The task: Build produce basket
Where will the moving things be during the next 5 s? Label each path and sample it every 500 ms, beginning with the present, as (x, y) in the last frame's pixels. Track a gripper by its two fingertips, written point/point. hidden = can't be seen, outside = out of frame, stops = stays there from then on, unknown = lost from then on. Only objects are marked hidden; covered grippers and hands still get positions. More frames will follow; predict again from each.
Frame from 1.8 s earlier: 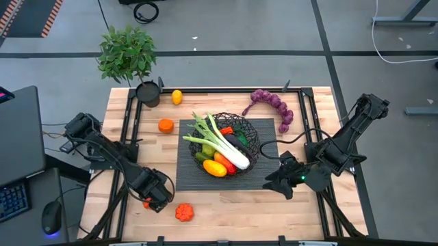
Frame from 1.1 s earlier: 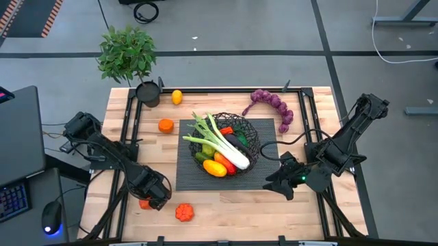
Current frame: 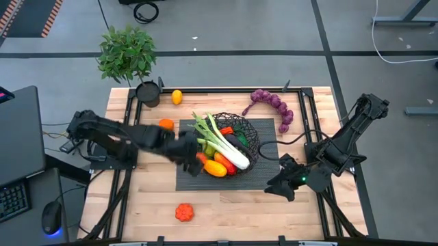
small orange pumpkin: (199, 160) (203, 149) (206, 143) (206, 150) stops
robot's left gripper: (190, 159)/(200, 168) (200, 139)/(209, 149) (200, 137)/(209, 147) (203, 136)/(211, 151) (192, 154)/(197, 170) (171, 182)/(170, 200) (169, 179)/(171, 197) (170, 160)/(174, 177) (172, 164)/(175, 181) stops
robot's right gripper: (265, 191)/(267, 184) (264, 190)/(267, 184) (263, 189)/(266, 184) (261, 189)/(265, 185) (239, 193)/(244, 192) (224, 221)/(229, 220) (216, 228)/(220, 217) (202, 228)/(203, 215) (192, 230)/(193, 213) (190, 225)/(191, 206) (187, 217)/(188, 197)

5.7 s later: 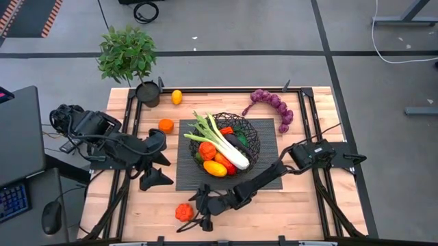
small orange pumpkin: (184, 213) (182, 214) (181, 216) (182, 208) (196, 166) (208, 148) hidden hidden (223, 126) stops
robot's left gripper: (170, 165)/(173, 183) (170, 166)/(173, 183) (169, 166)/(172, 184) (169, 166)/(171, 184) (173, 142)/(172, 161) (177, 117)/(178, 137) (179, 103)/(185, 120) (176, 97)/(186, 111) (163, 99)/(174, 111) (164, 93)/(178, 100) (172, 92)/(185, 97)
robot's right gripper: (189, 221)/(189, 201) (182, 228)/(181, 208) (177, 228)/(178, 209) (176, 220)/(178, 201) (192, 175)/(201, 158) (211, 146)/(224, 135) (224, 131)/(237, 121) (224, 129)/(236, 116) (234, 121)/(246, 108) (233, 122)/(246, 110) (232, 139)/(246, 128)

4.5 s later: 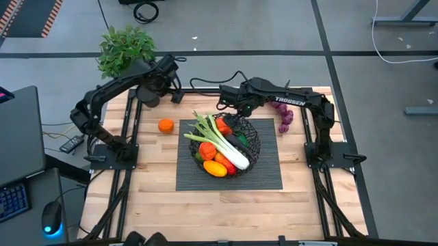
yellow lemon: hidden (177, 97) (177, 98) (177, 98) (177, 99) (177, 99) (178, 100) (179, 104) (185, 93) (198, 90) (215, 101)
robot's left gripper: (164, 93)/(178, 100) (172, 92)/(185, 97) (174, 96)/(187, 102) (173, 89)/(186, 96) (172, 92)/(185, 99) (171, 93)/(183, 100) (174, 95)/(185, 101) (178, 100)/(185, 105) (180, 88)/(187, 94) (199, 80)/(206, 86) (217, 109)/(222, 118)
robot's right gripper: (233, 122)/(246, 110) (232, 139)/(246, 128) (238, 151)/(254, 142) (240, 152)/(257, 144) (241, 153)/(257, 145) (241, 154)/(257, 145) (241, 154)/(257, 145) (241, 154)/(257, 144) (246, 135)/(262, 129) (248, 128)/(263, 120) (249, 130)/(262, 125)

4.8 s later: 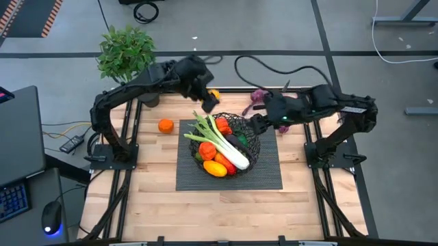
yellow lemon: (213, 95) (218, 111) (223, 126) (224, 130) stops
robot's left gripper: (212, 95)/(218, 101) (213, 115)/(219, 125) (217, 113)/(223, 126) (216, 117)/(224, 133) (189, 123)/(196, 138) (188, 122)/(192, 139) (179, 113)/(180, 132) (169, 120)/(169, 137) (154, 130)/(154, 146) (157, 125)/(161, 141) (163, 119)/(165, 135)
robot's right gripper: (248, 124)/(262, 119) (257, 142)/(271, 136) (257, 146)/(271, 141) (257, 147)/(271, 141) (257, 144)/(271, 138) (252, 147)/(265, 140) (239, 161)/(252, 154) (232, 164)/(244, 160) (231, 156)/(243, 153) (228, 155)/(240, 152) (231, 165)/(243, 159)

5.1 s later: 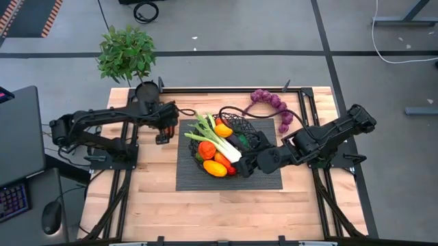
round orange fruit: (166, 126) (166, 126) (167, 126) (168, 126) (169, 126) (175, 124) (187, 118) (200, 112) (216, 127) (226, 135) (240, 137)
robot's left gripper: (166, 118)/(168, 134) (163, 120)/(166, 135) (166, 119)/(169, 134) (165, 123)/(169, 137) (166, 124)/(169, 138) (165, 122)/(169, 133) (169, 109)/(176, 119) (199, 114)/(205, 124) (220, 127)/(225, 140) (224, 129)/(229, 143) (224, 129)/(229, 146)
robot's right gripper: (232, 165)/(244, 158) (233, 165)/(245, 158) (234, 166)/(245, 160) (233, 164)/(245, 158) (233, 163)/(245, 157) (233, 161)/(245, 154) (233, 160)/(245, 154) (241, 146)/(254, 143) (244, 146)/(258, 143) (246, 151)/(260, 148) (247, 151)/(260, 148)

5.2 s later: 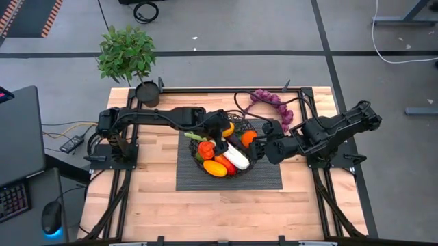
round orange fruit: (249, 138) (243, 130) stops
string of purple onions: (272, 107) (272, 107) (272, 107) (272, 107) (272, 107) (272, 107) (272, 107) (272, 107) (272, 107) (270, 104) (267, 98)
robot's left gripper: (222, 130)/(228, 146) (217, 127)/(225, 143) (213, 115)/(220, 133) (197, 124)/(202, 141) (200, 123)/(206, 140) (215, 114)/(224, 129) (211, 103)/(221, 116) (199, 72)/(210, 84) (190, 60)/(201, 70) (186, 62)/(197, 73) (185, 63)/(196, 74)
robot's right gripper: (247, 151)/(260, 148) (250, 150)/(264, 147) (252, 146)/(268, 146) (253, 129)/(269, 130) (260, 112)/(275, 108) (268, 106)/(280, 98) (273, 106)/(283, 97) (268, 105)/(278, 97) (267, 102)/(279, 94) (270, 109)/(282, 101) (272, 109)/(280, 104)

